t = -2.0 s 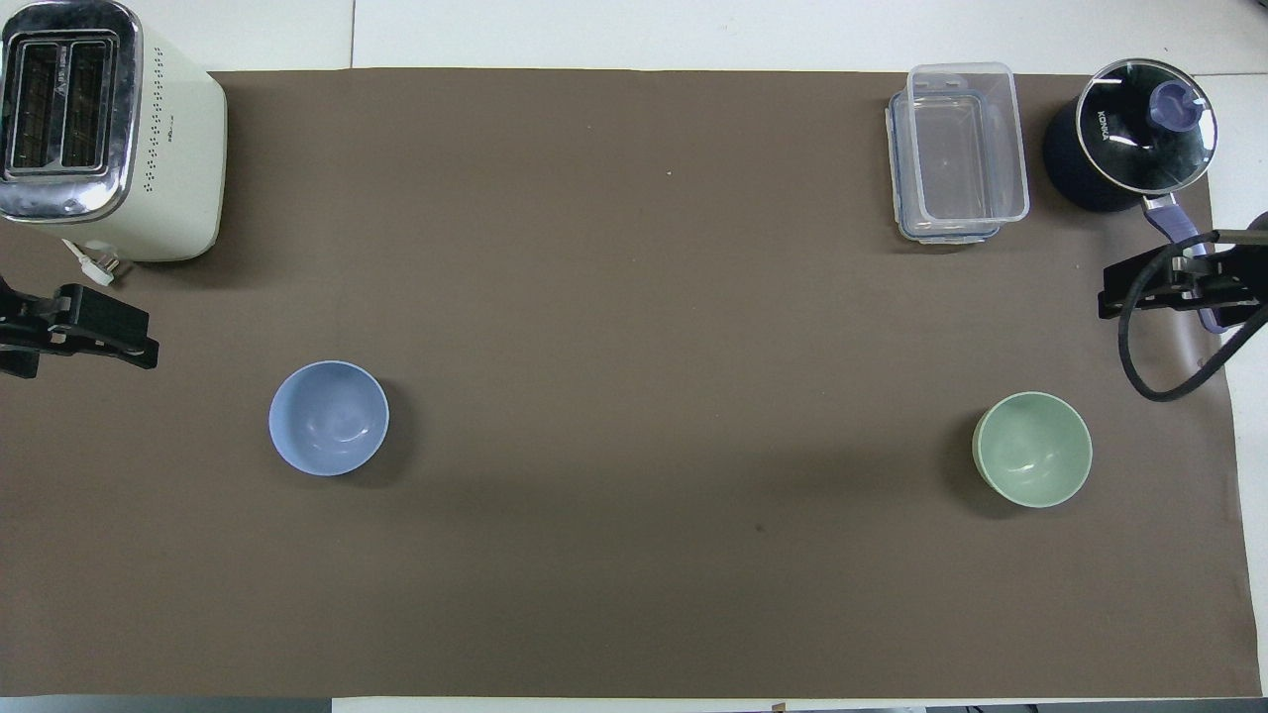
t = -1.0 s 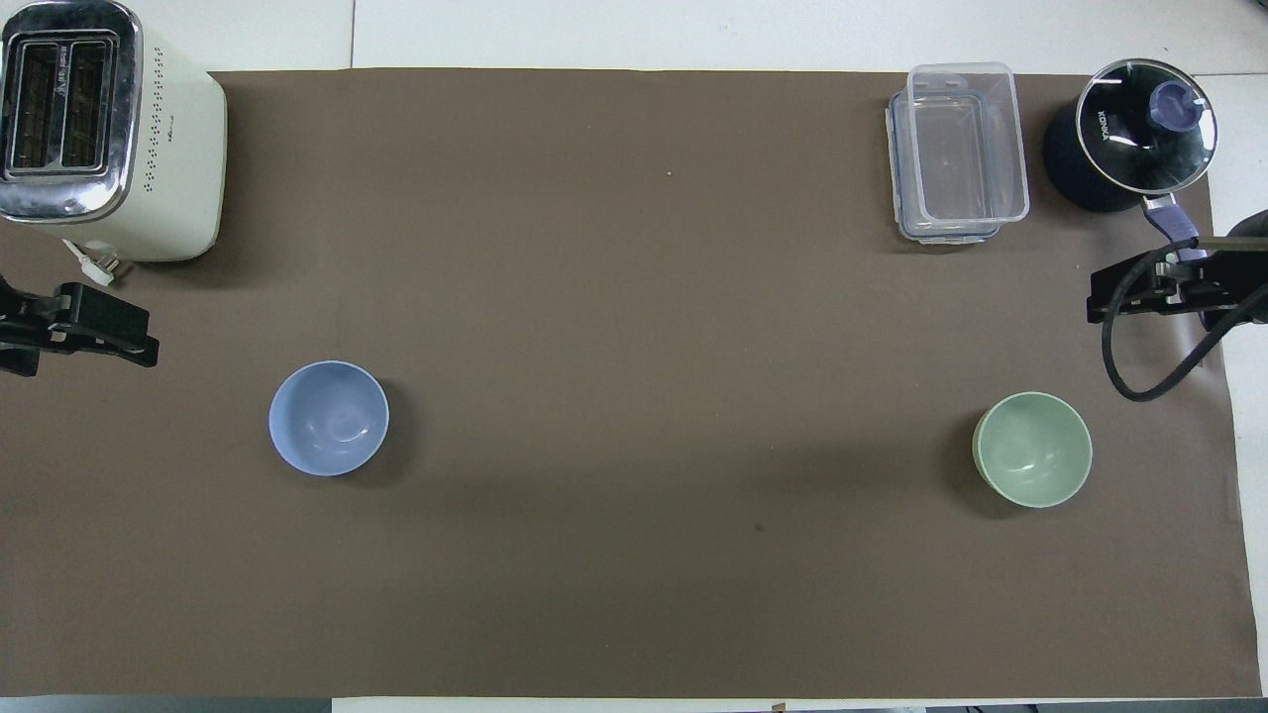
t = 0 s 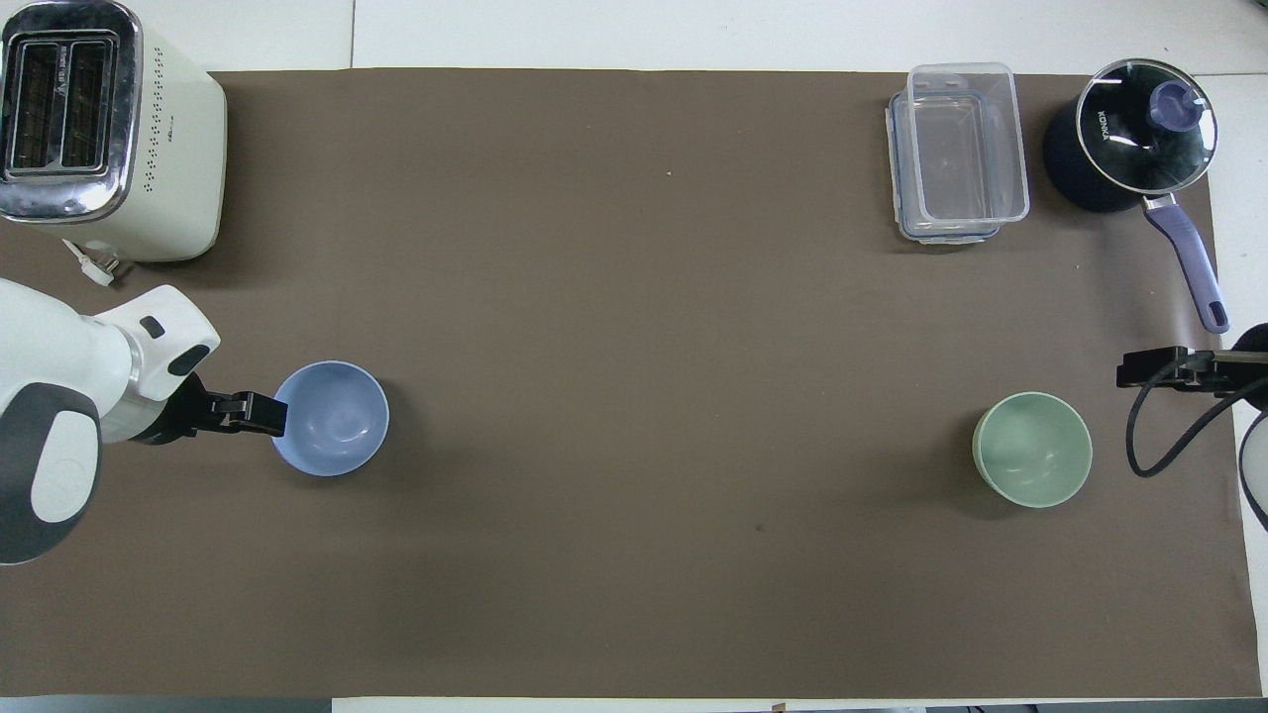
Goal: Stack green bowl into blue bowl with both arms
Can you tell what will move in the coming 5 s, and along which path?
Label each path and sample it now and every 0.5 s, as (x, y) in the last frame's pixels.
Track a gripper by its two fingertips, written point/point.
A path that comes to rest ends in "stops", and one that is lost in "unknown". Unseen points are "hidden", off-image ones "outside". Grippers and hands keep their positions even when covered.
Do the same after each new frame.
blue bowl: (329, 418) (329, 418) (330, 419) (343, 434) (339, 411) (601, 446) (634, 452) stops
green bowl: (1032, 450) (1032, 450) (1032, 450) (1032, 449) (1034, 436) (1090, 390) (1074, 372) (1043, 346) (978, 339) (824, 351) (679, 397)
robot's left gripper: (273, 421)/(191, 423) (305, 428)/(232, 428) (313, 430)/(256, 428) (292, 429)/(288, 429) (328, 380)/(324, 380) (551, 443)/(548, 443) (580, 451)/(577, 451) (609, 454)/(580, 454) (541, 404)/(462, 412) (288, 357)/(198, 366) (185, 364)/(80, 368)
robot's right gripper: (1216, 385)/(1124, 376) (1159, 432)/(1079, 420) (1116, 451)/(1048, 440) (1088, 448)/(1074, 445) (1095, 436)/(1091, 435) (1156, 397)/(1152, 397) (1145, 374)/(1140, 374) (1124, 348)/(1119, 348) (1062, 341)/(1057, 340) (891, 367)/(886, 366) (737, 415)/(733, 413)

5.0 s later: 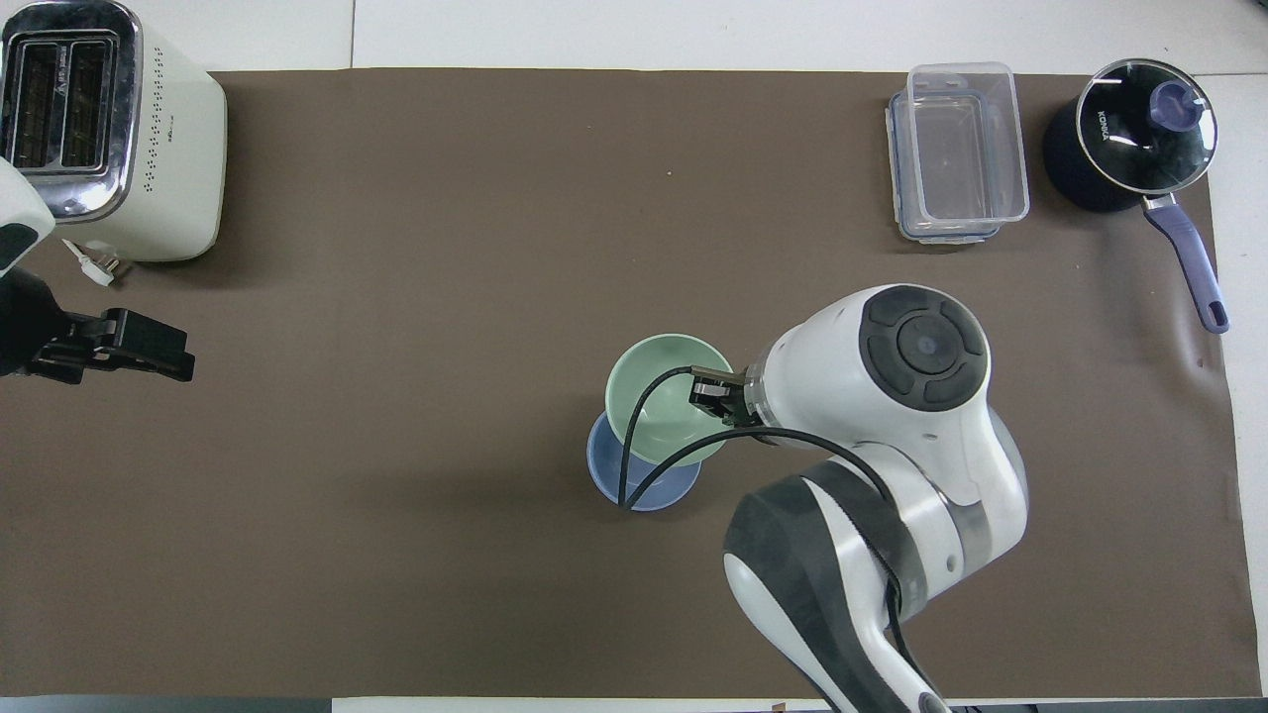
green bowl: (670, 400) (652, 422) (647, 436) (646, 443) stops
robot's left gripper: (179, 365)/(73, 369) (163, 362)/(53, 365) (160, 341)/(48, 343) stops
robot's right gripper: (733, 417)/(729, 416) (709, 438)/(705, 437) (703, 451)/(699, 450) (704, 457)/(700, 456) (708, 461)/(701, 460) (752, 456)/(683, 441) (922, 391)/(835, 371) (1069, 316)/(965, 300) (1126, 294)/(1018, 285) (1149, 308)/(1039, 298) (1153, 314)/(1043, 303)

